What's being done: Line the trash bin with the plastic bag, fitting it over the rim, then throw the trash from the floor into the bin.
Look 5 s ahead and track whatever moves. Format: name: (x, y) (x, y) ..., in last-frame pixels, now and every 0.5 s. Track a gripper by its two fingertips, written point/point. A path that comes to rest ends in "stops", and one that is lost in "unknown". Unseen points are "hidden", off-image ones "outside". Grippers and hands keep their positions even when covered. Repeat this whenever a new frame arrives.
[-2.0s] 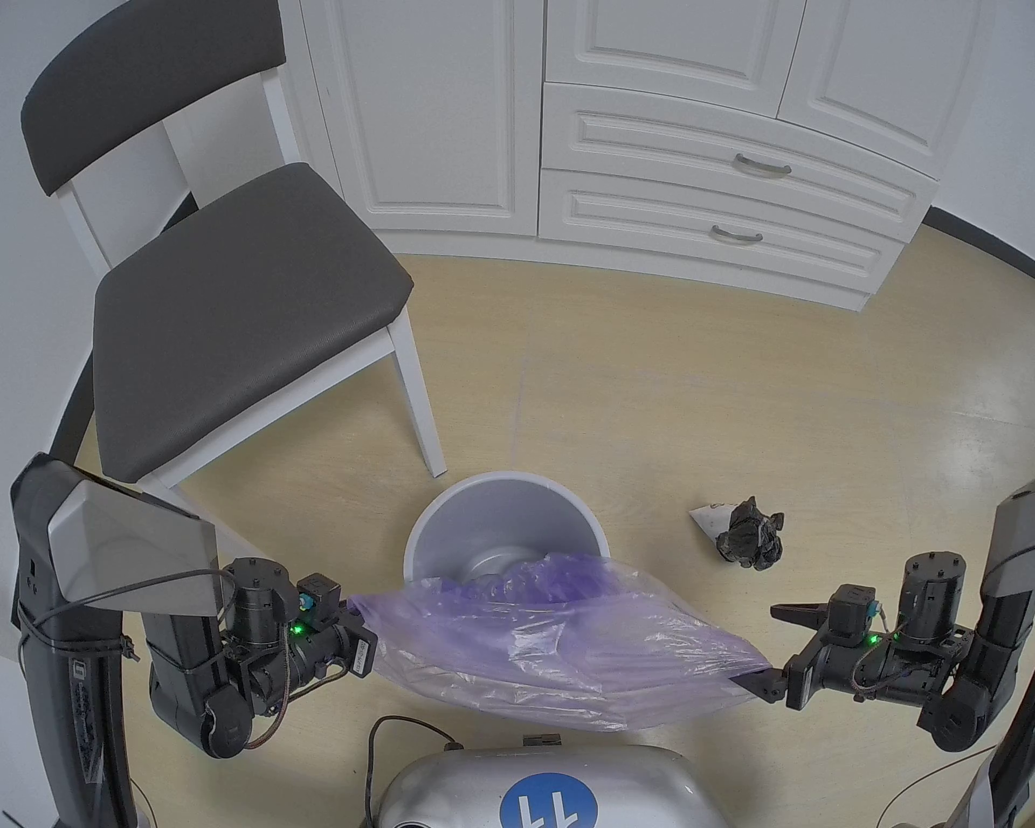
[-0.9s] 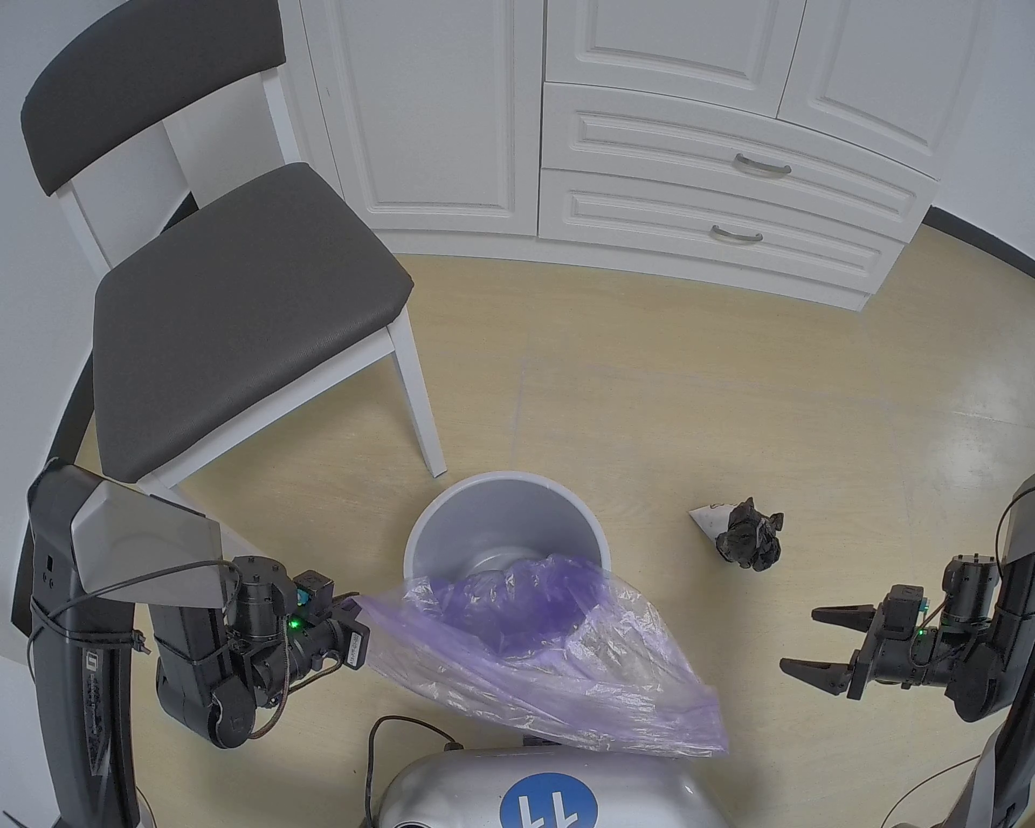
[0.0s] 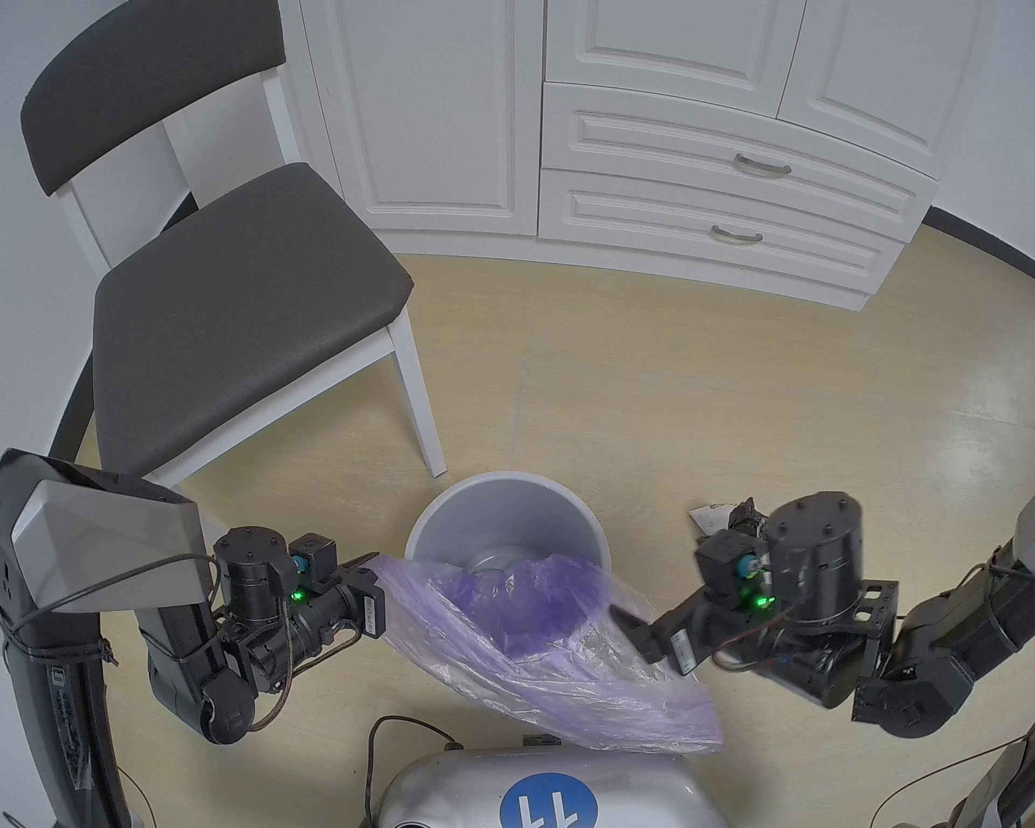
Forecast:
robot's right gripper: (615, 611)/(697, 547) (446, 737)/(537, 647) (402, 778)/(495, 715) (436, 761)/(521, 711) (468, 677)/(555, 640) (474, 672)/(559, 630) (469, 672)/(550, 627) (476, 657)/(557, 615) (484, 648)/(565, 605) (502, 622)/(582, 579) (503, 601)/(586, 555)

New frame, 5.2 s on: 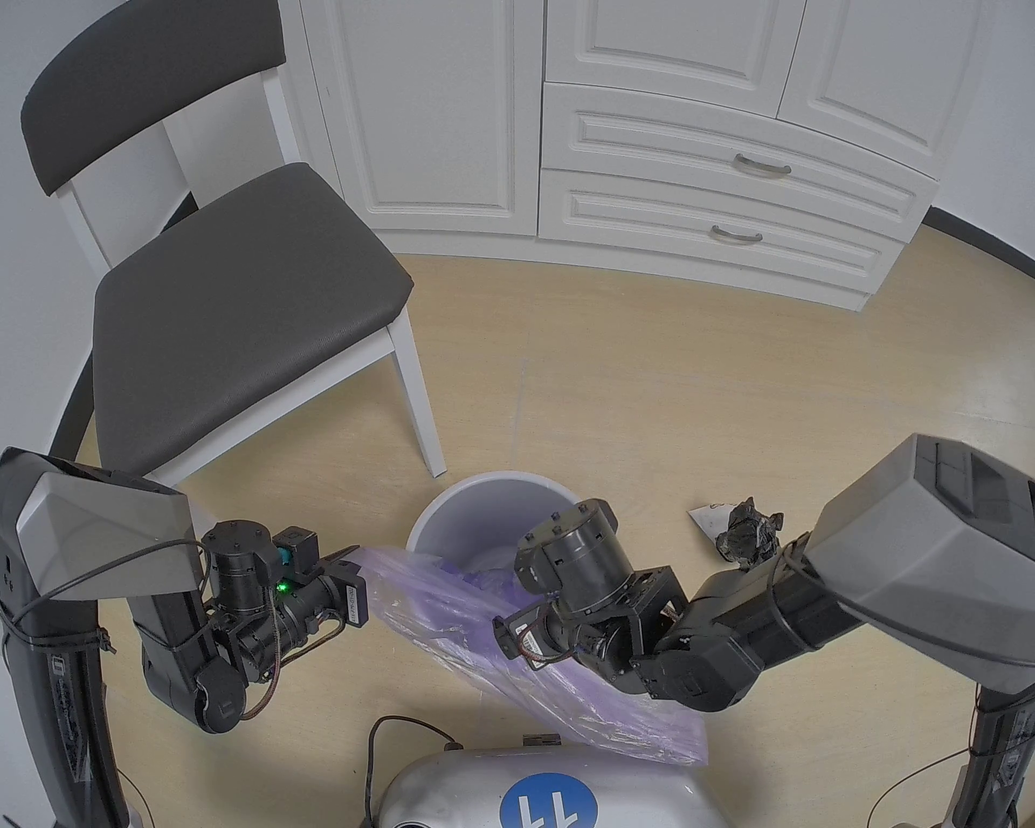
robot's right gripper: (503, 621)/(584, 573) (493, 583)/(576, 532) (487, 571)/(575, 516) (447, 641)/(537, 573) (444, 732)/(524, 670) (427, 778)/(500, 714) (395, 778)/(472, 709) (374, 813)/(449, 752) (413, 734)/(492, 681) (437, 666)/(523, 613) (454, 664)/(537, 614)

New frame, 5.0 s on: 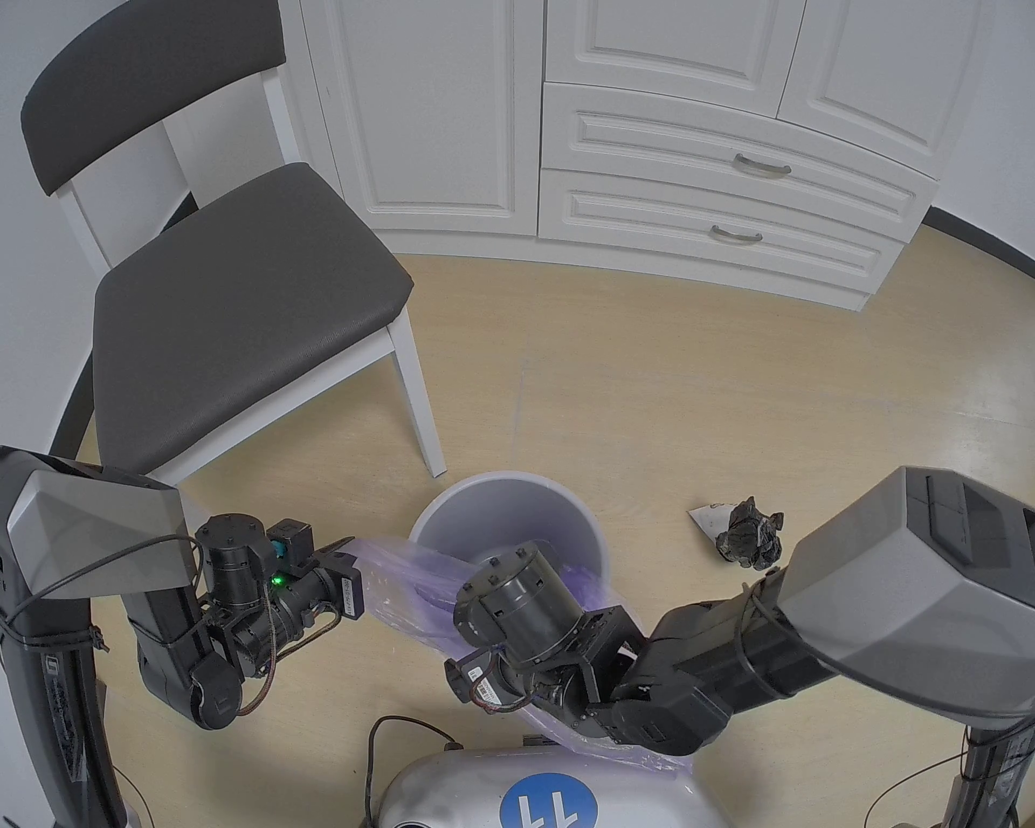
purple plastic bag: (534, 650) (535, 650) (535, 648) (535, 647) (535, 646) (532, 632) (517, 590) (504, 561) (500, 557) stops
robot's left gripper: (352, 543)/(356, 544) (351, 543)/(355, 544) (319, 535)/(390, 555) (318, 534)/(391, 555) (317, 534)/(391, 554) (317, 534)/(391, 554) (314, 531)/(387, 551) (312, 524)/(385, 543) (312, 521)/(386, 540) (314, 524)/(389, 544) (322, 515)/(397, 538)
robot's right gripper: (454, 664)/(537, 614) (471, 629)/(555, 588) (481, 625)/(565, 586) (500, 631)/(582, 592) (501, 652)/(575, 612) (541, 590)/(545, 588) (540, 478)/(544, 476) (529, 417)/(533, 416) (490, 424)/(563, 401) (500, 415)/(580, 359) (542, 531)/(627, 466)

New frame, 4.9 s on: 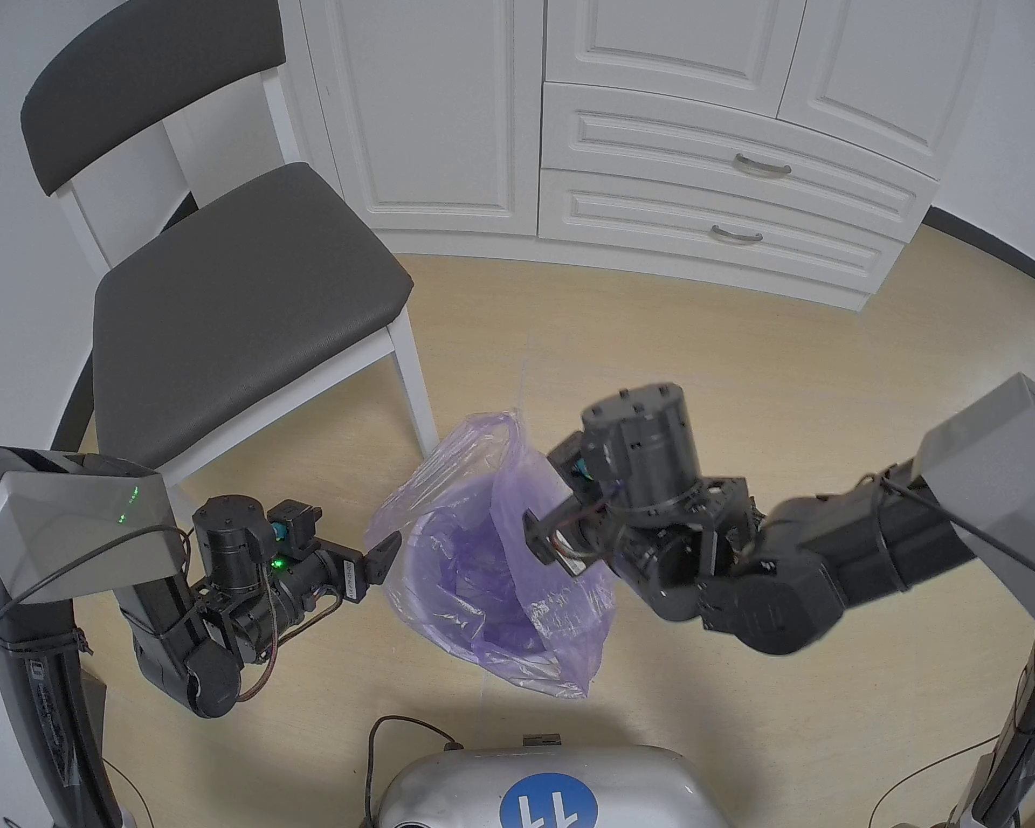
purple plastic bag: (495, 558) (499, 558) (504, 559) (509, 558) (514, 553) (516, 548) (513, 548) (514, 546) (512, 561) (511, 572) (514, 571)
robot's left gripper: (319, 514)/(395, 536) (310, 504)/(386, 525) (314, 497)/(392, 517) (317, 492)/(393, 506) (311, 476)/(385, 482) (305, 482)/(380, 491) (321, 476)/(397, 483) (316, 472)/(388, 473) (316, 479)/(385, 476) (301, 501)/(372, 505) (302, 513)/(377, 529)
robot's right gripper: (535, 512)/(616, 446) (509, 603)/(612, 535) (534, 641)/(623, 580) (622, 573)/(706, 534) (650, 544)/(727, 518) (618, 556)/(700, 525) (607, 524)/(693, 500) (621, 476)/(701, 466) (620, 482)/(692, 479) (630, 492)/(703, 487) (629, 517)/(709, 498)

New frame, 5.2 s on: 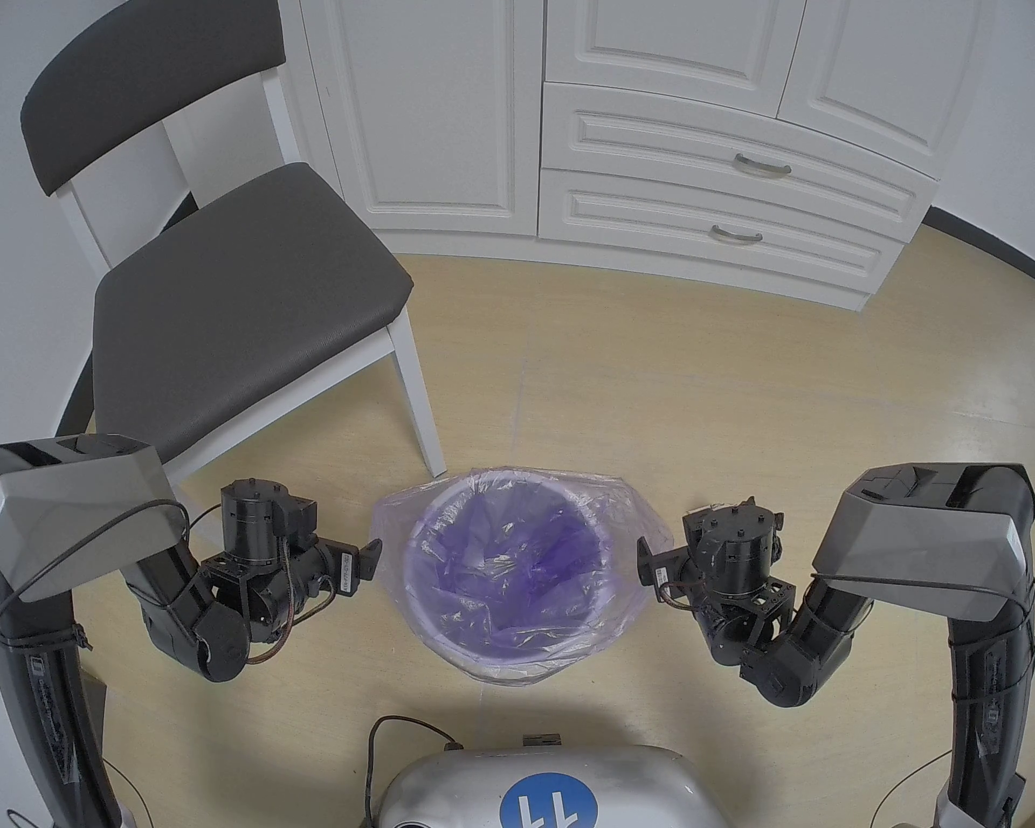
robot's left gripper: (300, 526)/(375, 544) (309, 558)/(380, 577) (321, 587)/(389, 609) (300, 570)/(369, 590) (333, 538)/(411, 558) (367, 540)/(450, 555) (364, 566)/(444, 588) (310, 567)/(389, 593) (315, 575)/(390, 600) (336, 584)/(409, 597) (321, 561)/(396, 576)
robot's right gripper: (646, 541)/(723, 516) (637, 591)/(707, 561) (629, 637)/(695, 601) (588, 669)/(657, 629) (534, 714)/(605, 670) (496, 746)/(568, 702) (529, 706)/(605, 657) (552, 643)/(634, 600) (558, 632)/(639, 592) (556, 626)/(636, 590) (547, 619)/(628, 585)

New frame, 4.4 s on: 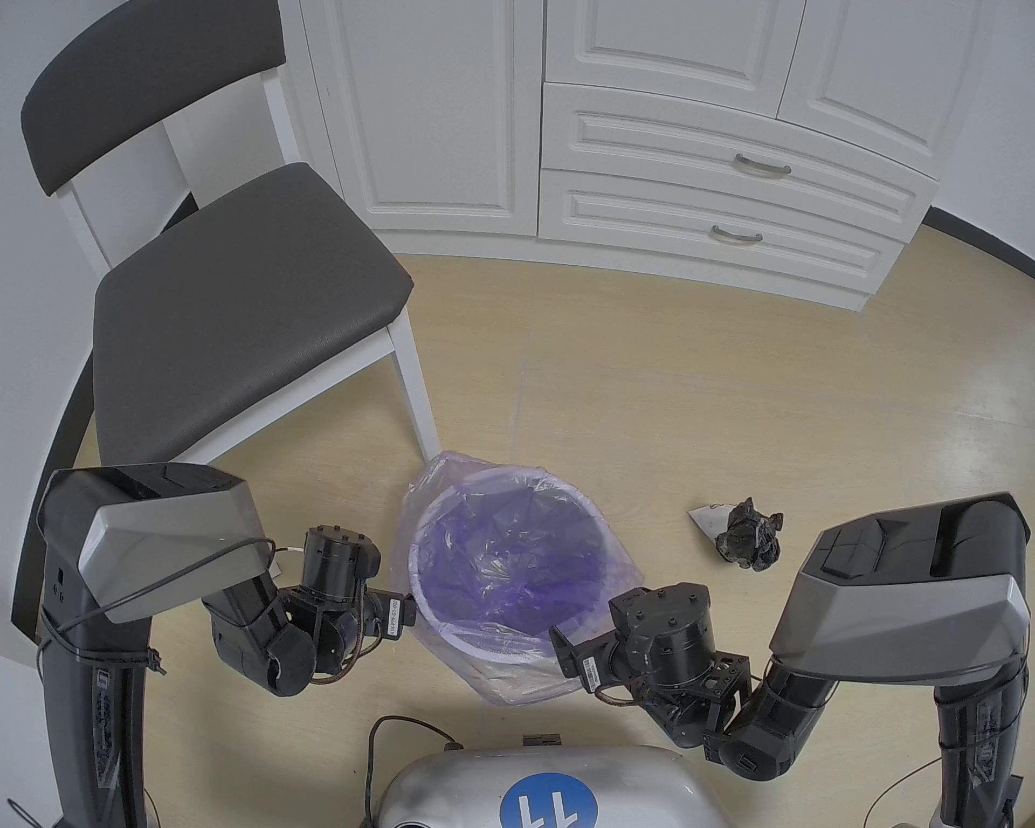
robot's left gripper: (335, 585)/(408, 598) (326, 563)/(401, 578) (296, 540)/(371, 552) (325, 566)/(394, 571) (344, 590)/(412, 594) (310, 573)/(380, 575) (295, 566)/(367, 571) (289, 560)/(362, 566) (286, 558)/(359, 564) (282, 561)/(352, 566) (274, 555)/(346, 560)
robot's right gripper: (558, 629)/(637, 593) (547, 620)/(628, 585) (547, 616)/(629, 583) (549, 609)/(630, 577) (548, 593)/(630, 564) (532, 598)/(611, 560) (496, 606)/(563, 551) (501, 654)/(562, 591) (491, 690)/(548, 623) (483, 603)/(548, 545) (503, 635)/(562, 577)

